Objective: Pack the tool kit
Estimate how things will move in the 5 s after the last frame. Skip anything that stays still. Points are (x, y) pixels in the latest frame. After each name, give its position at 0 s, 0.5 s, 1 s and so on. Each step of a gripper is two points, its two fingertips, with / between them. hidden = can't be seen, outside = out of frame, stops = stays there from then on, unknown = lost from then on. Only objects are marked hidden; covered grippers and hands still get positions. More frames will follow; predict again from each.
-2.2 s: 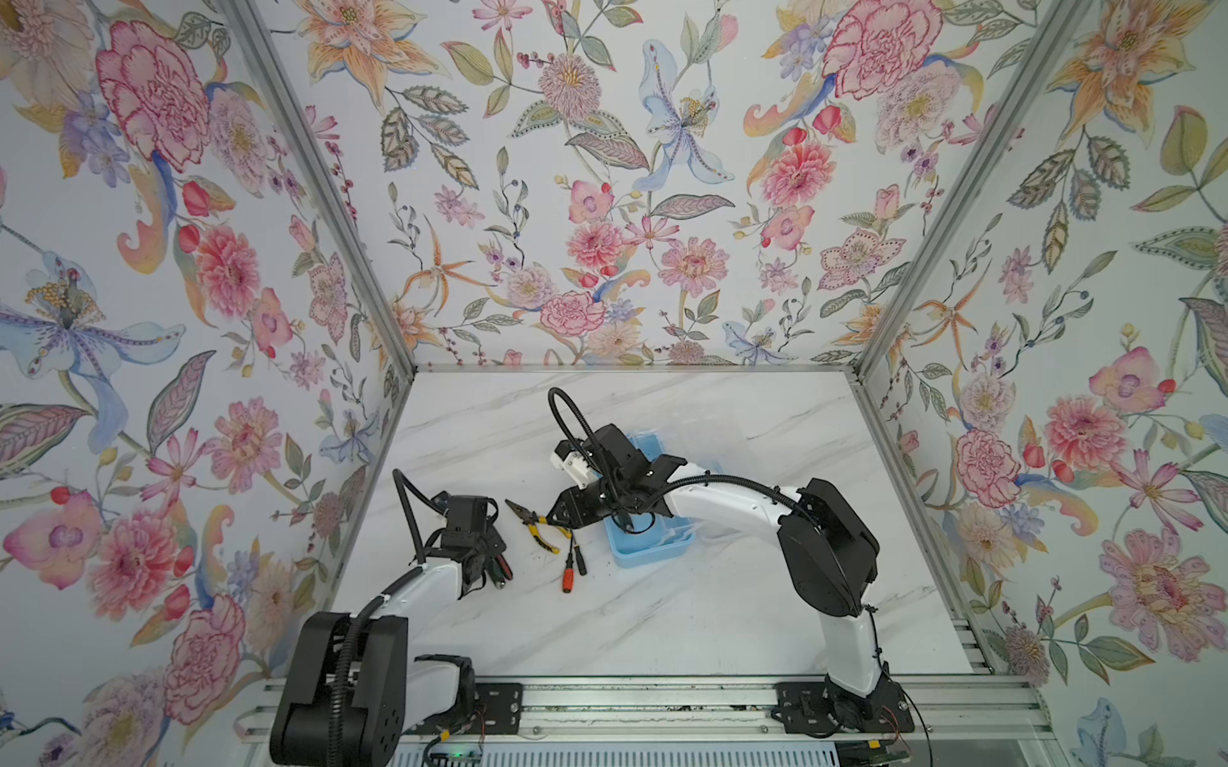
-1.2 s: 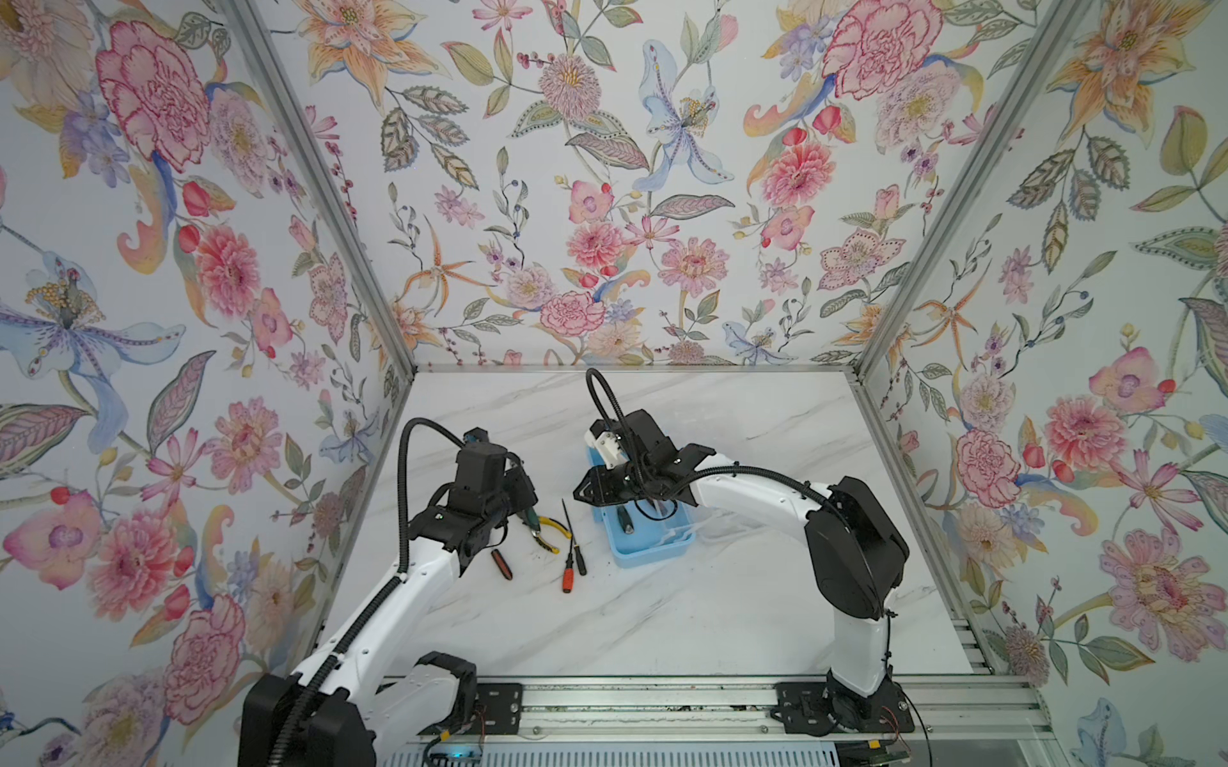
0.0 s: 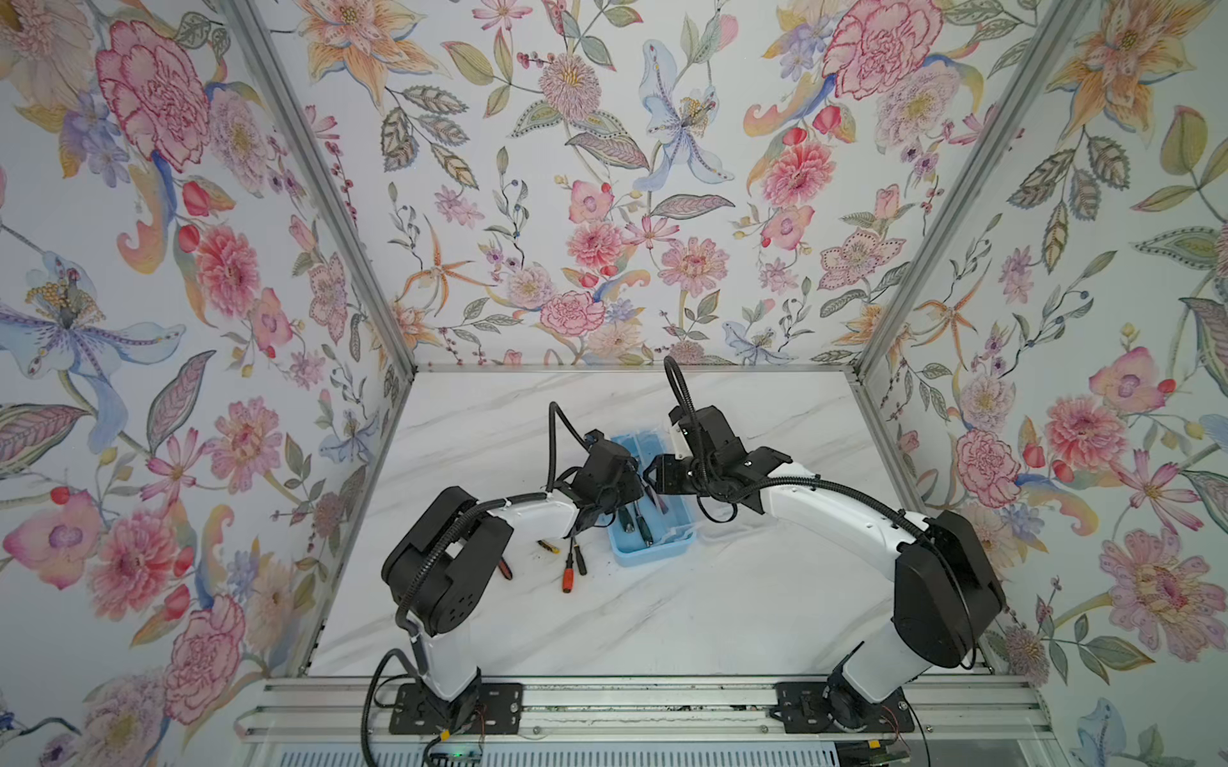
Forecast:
red and black-handled wrench: (495, 554) (495, 554) (495, 554) (495, 554) (496, 554) (500, 553) (502, 546) (528, 532) (586, 521) (641, 510) (647, 510)
robot's left gripper: (628, 484)/(640, 478) (598, 447)/(619, 440) (486, 504)/(510, 490) (475, 533)/(493, 522) (485, 538)/(497, 531) (490, 539)/(498, 535) (493, 538)/(495, 537) (537, 481)/(538, 480) (632, 480)/(634, 480) (638, 485)/(640, 485) (627, 476)/(634, 474)
robot's right gripper: (645, 475)/(661, 475) (631, 476)/(653, 473) (588, 519)/(611, 512) (581, 521)/(603, 515) (582, 521)/(603, 515) (579, 513)/(599, 508) (579, 511)/(599, 505) (606, 476)/(626, 472) (642, 481)/(663, 478) (653, 484)/(674, 481) (656, 485)/(678, 482)

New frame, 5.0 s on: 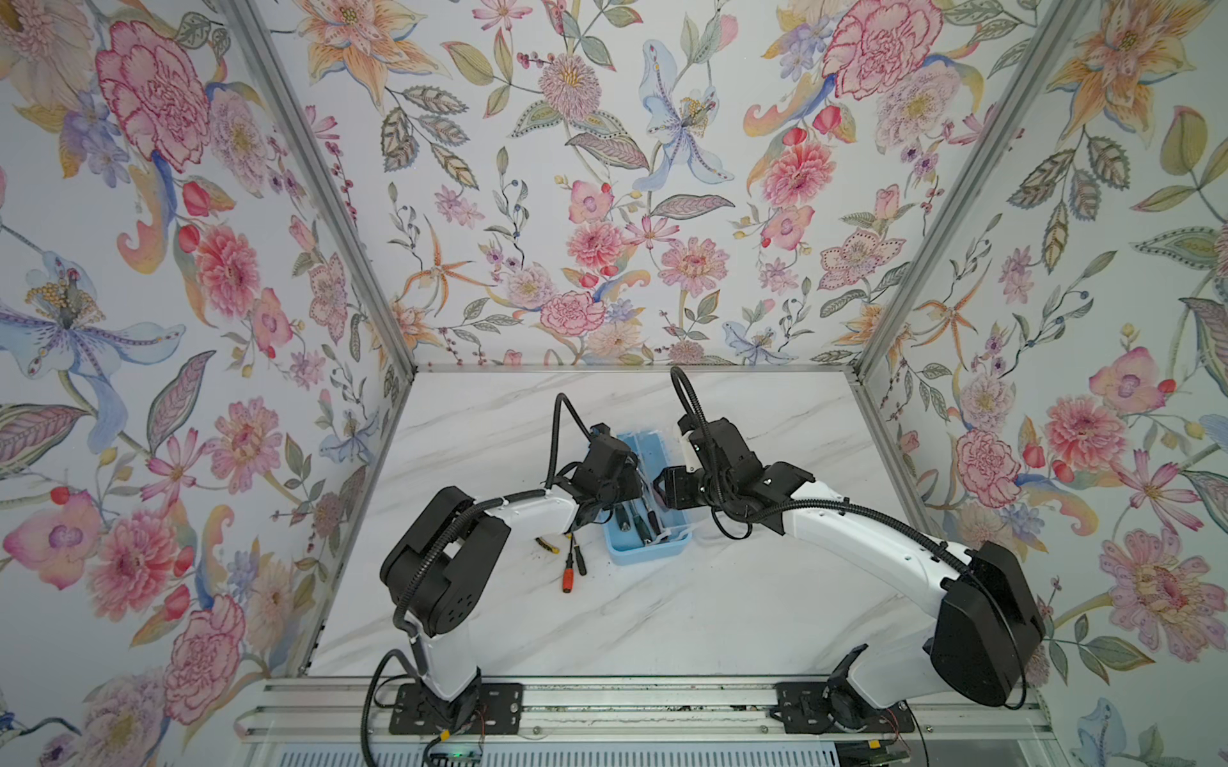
yellow-handled pliers: (539, 525) (539, 525) (539, 525) (539, 525) (539, 525) (539, 525) (537, 525) (536, 523) (549, 492) (597, 460) (657, 482)
robot's left gripper: (628, 477)/(636, 475) (552, 497)/(561, 493) (520, 549)/(527, 543) (516, 545)/(522, 539) (519, 544)/(525, 539) (517, 546)/(523, 541) (516, 546)/(522, 541) (515, 545)/(520, 541) (520, 521)/(526, 518) (531, 490)/(542, 484) (571, 491)/(583, 487)
robot's right gripper: (656, 484)/(678, 482) (586, 506)/(611, 490) (548, 532)/(568, 511) (553, 528)/(564, 516) (551, 528)/(560, 519) (550, 532)/(557, 523) (551, 531)/(557, 524) (552, 528)/(553, 527) (551, 509)/(553, 508) (645, 445)/(648, 443) (681, 480)/(683, 479)

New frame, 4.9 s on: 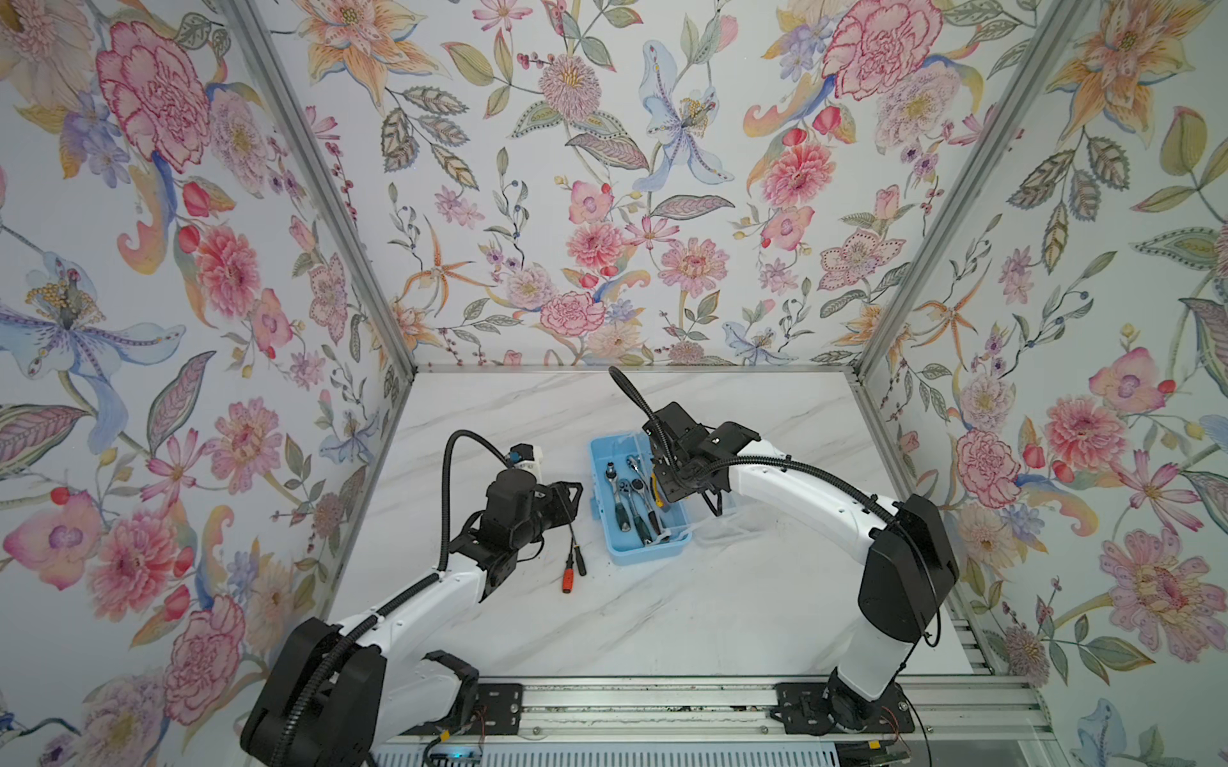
orange-handled screwdriver: (568, 568) (568, 568) (568, 568) (568, 568) hidden hidden hidden hidden (702, 454) (712, 464) (713, 469)
robot's left gripper: (570, 490)/(582, 486) (569, 495)/(583, 492) (555, 522)/(572, 520) (558, 567)/(575, 567) (560, 571)/(576, 571) (566, 575)/(576, 575) (565, 556)/(575, 556) (654, 478)/(662, 476) (707, 472)/(714, 469) stops
robot's right gripper: (679, 477)/(681, 476) (681, 493)/(689, 489) (645, 485)/(662, 476) (595, 516)/(612, 505) (597, 520)/(614, 509) (603, 519)/(619, 509) (612, 504)/(629, 495) (691, 452)/(711, 449) (722, 460)/(743, 458) (737, 461)/(760, 460) (736, 463)/(765, 461)

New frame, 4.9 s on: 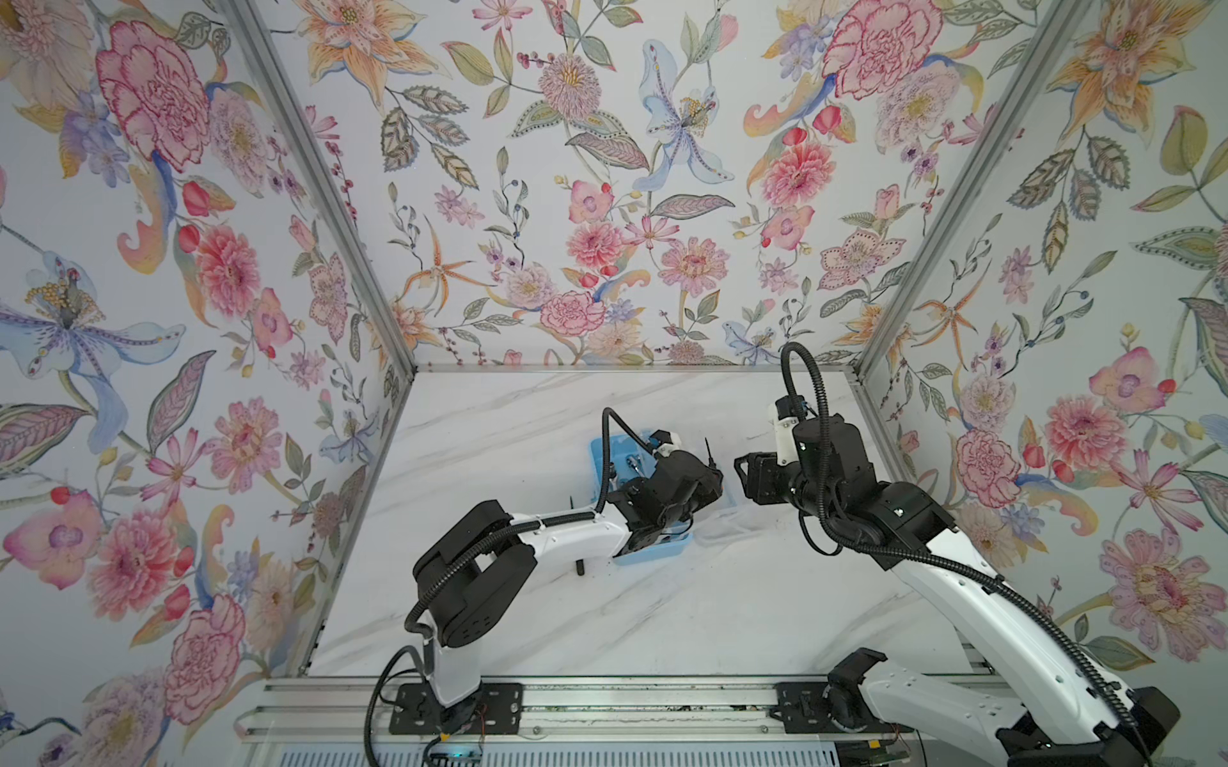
black-handled screwdriver: (576, 541) (576, 541) (576, 541) (576, 541) hidden hidden (574, 481) (672, 435) (727, 428) (733, 458) (737, 468)
robot's left gripper: (713, 479)/(722, 474) (692, 465)/(708, 458) (581, 526)/(595, 523) (539, 547)/(554, 542) (535, 550)/(549, 544) (534, 550)/(548, 545) (559, 517)/(574, 513) (606, 461)/(625, 458) (598, 451)/(615, 448) stops
robot's right gripper: (736, 463)/(764, 461) (723, 468)/(748, 466) (606, 519)/(623, 510) (564, 546)/(578, 538) (571, 564)/(584, 557) (575, 563)/(581, 560) (581, 525)/(586, 522) (671, 466)/(677, 465) (736, 459)/(742, 457) (742, 482)/(748, 481) (739, 489)/(759, 485)

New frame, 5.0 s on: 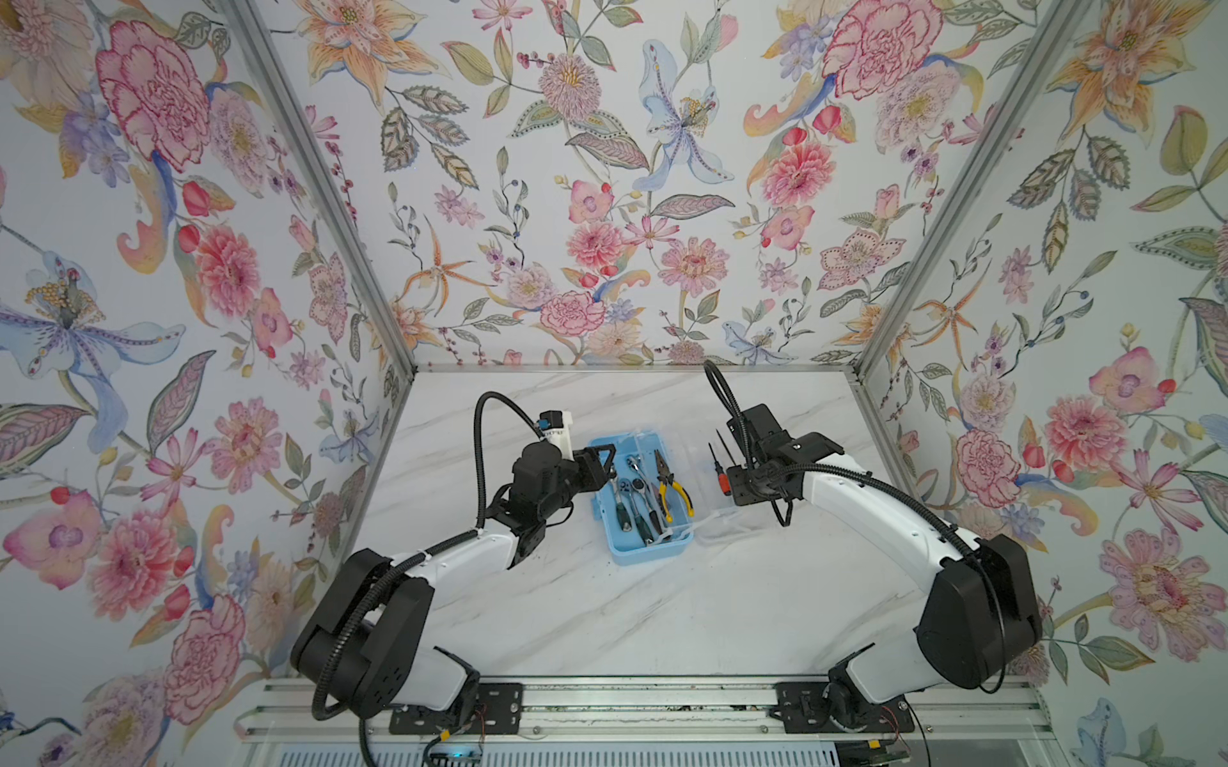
yellow-handled pliers: (670, 487) (670, 487) (670, 487) (671, 485) (670, 482) (666, 479) (661, 481) (657, 483) (656, 483) (653, 480) (632, 481)
orange-handled screwdriver: (719, 472) (719, 472) (719, 472) (721, 468) (720, 465) (716, 462) (711, 468) (707, 473) (706, 474) (699, 467) (661, 463)
black-handled screwdriver: (737, 468) (737, 468) (737, 468) (737, 464) (736, 460) (733, 458) (728, 465) (724, 473) (723, 474) (717, 467) (680, 461)
robot's right gripper: (739, 489)/(759, 485) (783, 476)/(815, 480) (770, 510)/(796, 518) (763, 516)/(782, 522) (771, 505)/(771, 506) (771, 501)/(772, 501) (748, 524)/(759, 528) (748, 518)/(757, 521) (744, 515)/(748, 516) (748, 505)/(750, 506) (729, 466)/(731, 466)

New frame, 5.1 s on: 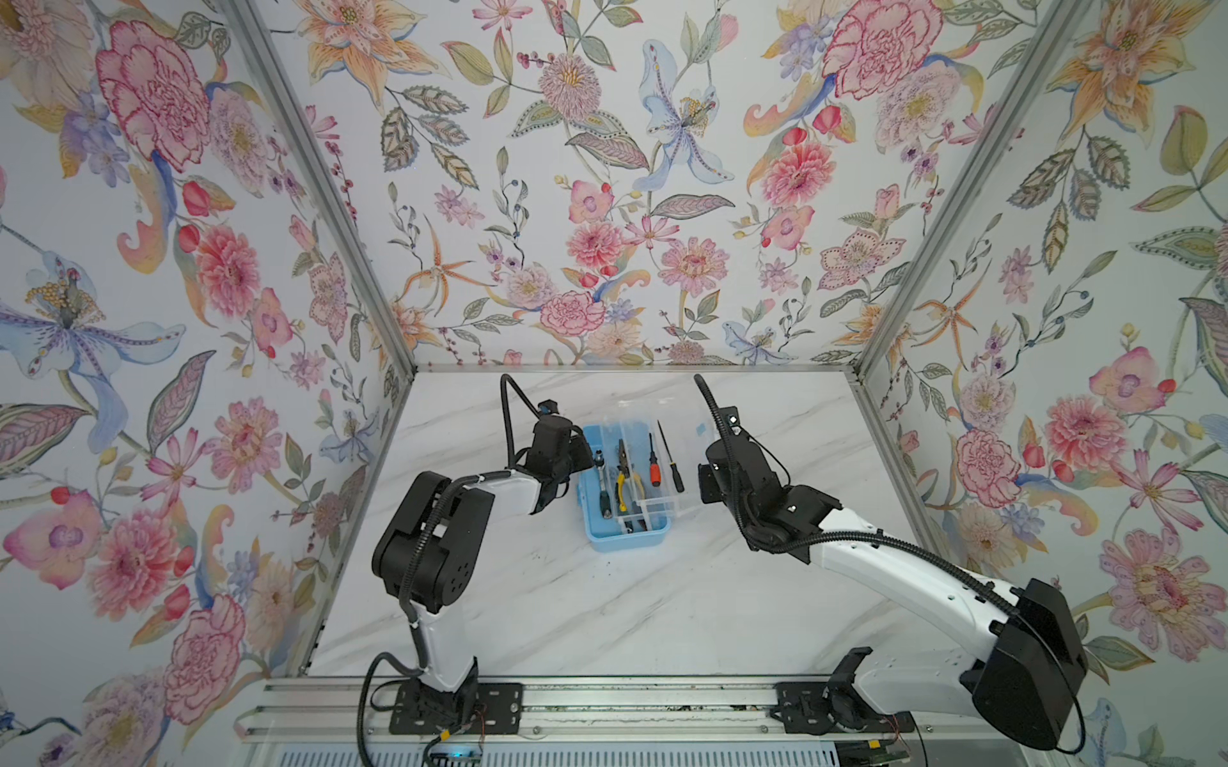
orange-handled screwdriver: (652, 462) hidden hidden hidden (627, 499) (637, 500) (645, 502) stops
blue toolbox with clear lid: (635, 479) (629, 481) (628, 486) (630, 493) (631, 499) (640, 500) (651, 500) stops
robot's left gripper: (584, 445)/(588, 444) (583, 446)/(587, 445) (593, 453)/(597, 452) (578, 448)/(594, 443) (546, 433)/(589, 424) (560, 501)/(596, 498) (563, 511)/(602, 510) (572, 546)/(610, 556) (585, 530)/(623, 540) (581, 517)/(620, 527) (572, 503)/(611, 510)
robot's right gripper: (713, 457)/(716, 457) (632, 464)/(635, 462) (591, 494)/(607, 484) (611, 473)/(630, 465) (610, 468)/(626, 463) (612, 470)/(627, 466) (624, 468)/(638, 465) (644, 491)/(656, 489) stops

